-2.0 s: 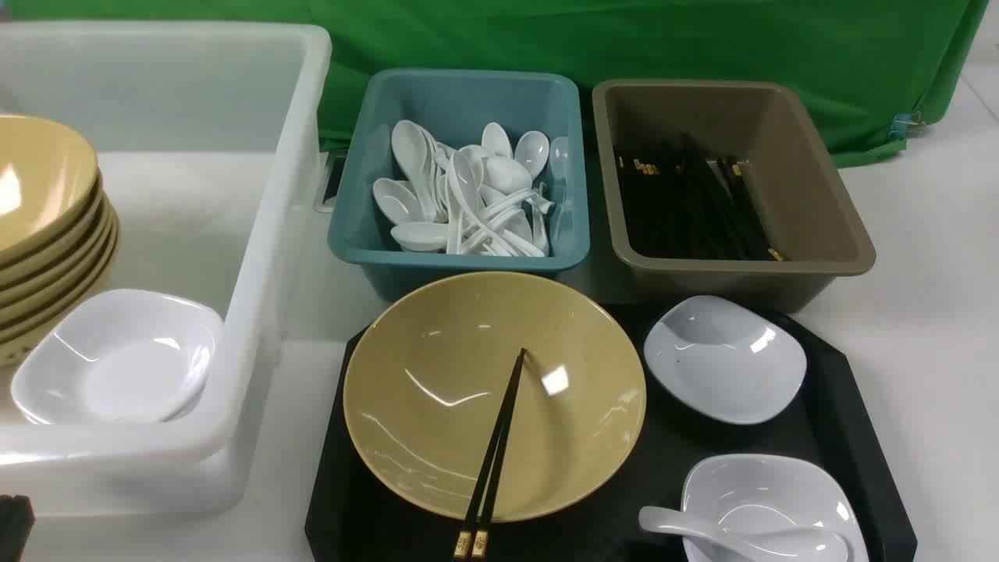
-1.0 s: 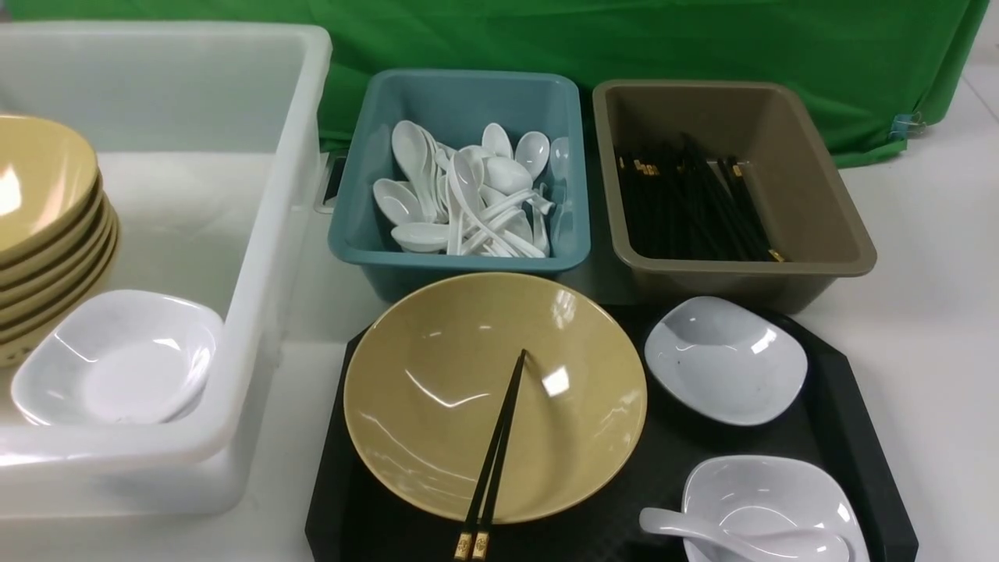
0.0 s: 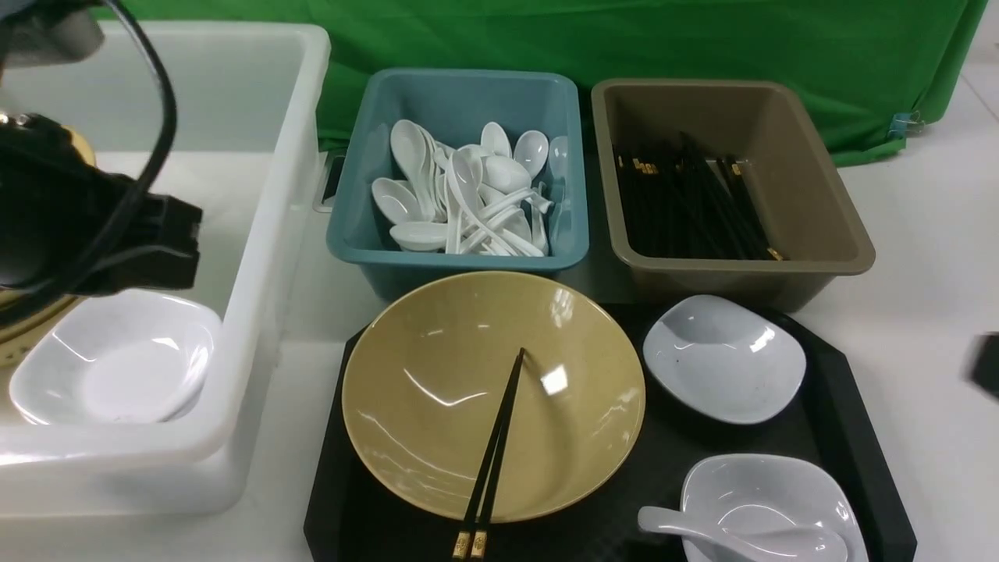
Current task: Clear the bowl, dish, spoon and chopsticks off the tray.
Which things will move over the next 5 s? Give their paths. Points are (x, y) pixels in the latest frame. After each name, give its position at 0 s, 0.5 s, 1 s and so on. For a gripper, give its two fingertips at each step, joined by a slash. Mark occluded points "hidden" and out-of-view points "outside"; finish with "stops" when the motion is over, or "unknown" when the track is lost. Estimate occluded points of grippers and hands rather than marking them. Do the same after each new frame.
pair of black chopsticks: (493, 457) (493, 457) (493, 457) (493, 457) (481, 429) (612, 161) (674, 121) (681, 151) (710, 206) stops
robot's left gripper: (173, 257)/(173, 257) (220, 298)/(220, 298) (438, 367)/(446, 369) (464, 422)/(535, 444) (518, 426)/(525, 427) (646, 148)/(654, 148) (719, 54)/(726, 54) (697, 95)/(728, 97) (588, 61)/(591, 62) (355, 294)/(362, 297) (367, 314)/(428, 341)
robot's right gripper: (997, 359)/outside (705, 267)/(706, 266) (932, 334)/(932, 334) (918, 327)/(918, 327) (910, 313)/(912, 312) (877, 320)/(880, 319) (900, 248)/(902, 247) (959, 223)/(962, 222) (946, 256)/(950, 255) (944, 248)/(948, 246) (944, 243)/(948, 241)

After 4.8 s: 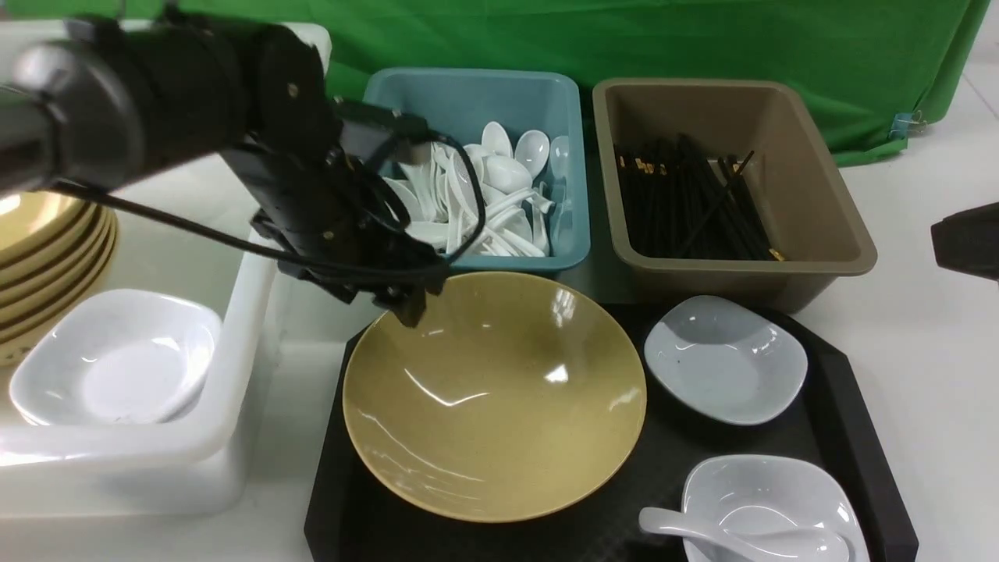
large yellow bowl: (493, 397) (517, 401) (245, 229) (26, 105) (14, 165) (9, 176) stops
small white dish: (726, 359) (726, 359) (726, 359) (726, 359) (726, 359) (717, 360) (675, 365) (632, 370) (262, 153) (62, 297) (99, 342)
robot's left gripper: (362, 284)/(415, 305) (411, 355)/(425, 360) (316, 160)/(319, 160) outside outside outside (55, 98)/(55, 98) (12, 99)/(12, 99) outside outside outside
robot's right gripper: (944, 243)/(948, 241) (944, 241)/(948, 240) (934, 235)/(938, 234) (663, 279)/(665, 276) (706, 302)/(709, 298) (651, 398)/(696, 348) (652, 437)/(688, 402) (600, 392)/(603, 389) (279, 196)/(283, 192) (56, 322)/(59, 318) (79, 392)/(123, 324)

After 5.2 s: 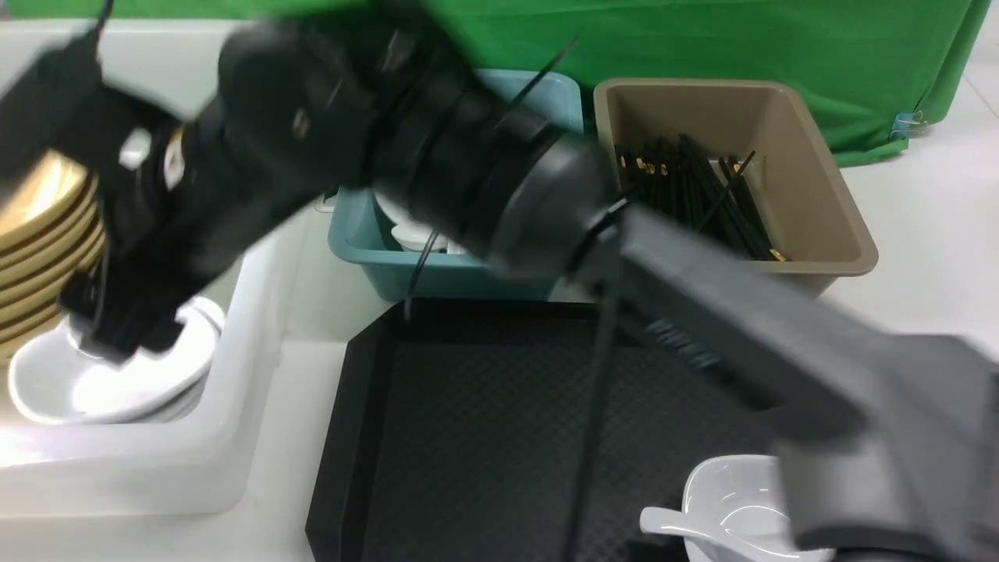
white soup spoon: (746, 537) (746, 537) (746, 537) (710, 490) (618, 372) (527, 253) (487, 203) stops
small white dish: (774, 521) (774, 521) (774, 521) (772, 522) (766, 524) (761, 525) (759, 526) (759, 526) (759, 526) (609, 373) (390, 147)
robot's left gripper: outside (79, 88)/(80, 88) (410, 353)/(411, 353) (409, 377)/(410, 377) (311, 318)/(311, 318) (266, 276)/(267, 276) (270, 275)/(270, 275) (250, 286)/(250, 286) (246, 296)/(247, 296) (224, 291)/(225, 291) outside
robot's right gripper: (90, 326)/(145, 248) (552, 151)/(553, 150) (740, 509)/(768, 455) outside/(732, 519) (703, 463)/(712, 444) (487, 152)/(500, 140) (533, 200)/(558, 179) (662, 474)/(691, 441) outside/(705, 559) (660, 526)/(669, 517) (363, 144)/(367, 140)

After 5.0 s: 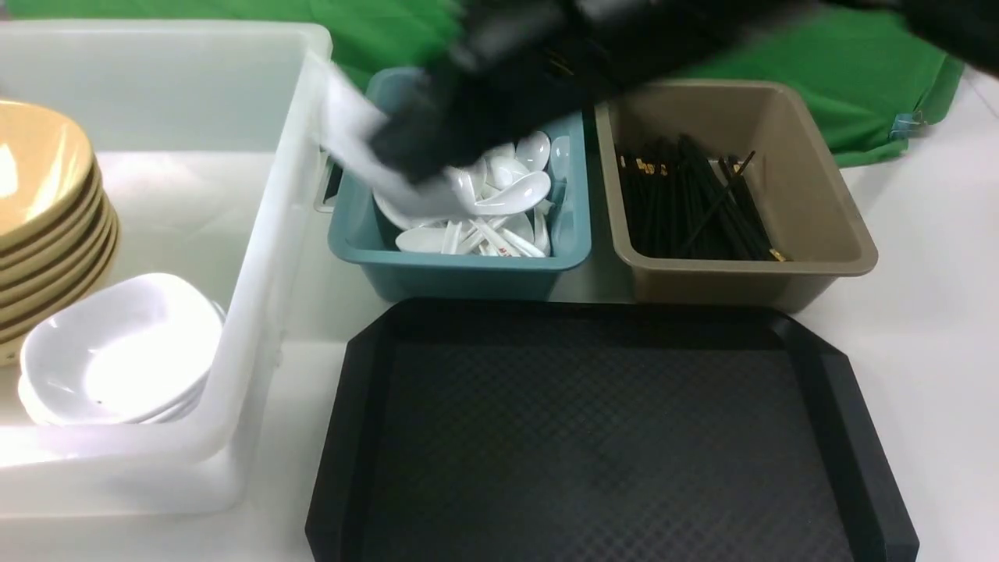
small white dish: (390, 147) (265, 238) (140, 330) (117, 347) stops
robot's left gripper: outside outside outside (54, 252)/(55, 252) (229, 258)/(230, 258) (61, 420)/(62, 420) outside outside (14, 499)/(16, 500) (18, 507)/(20, 507) (17, 506)/(20, 507)
robot's right gripper: (363, 144)/(367, 140) (70, 299)/(74, 294) (90, 378)/(133, 305) (576, 83)/(578, 80) outside outside outside outside stops

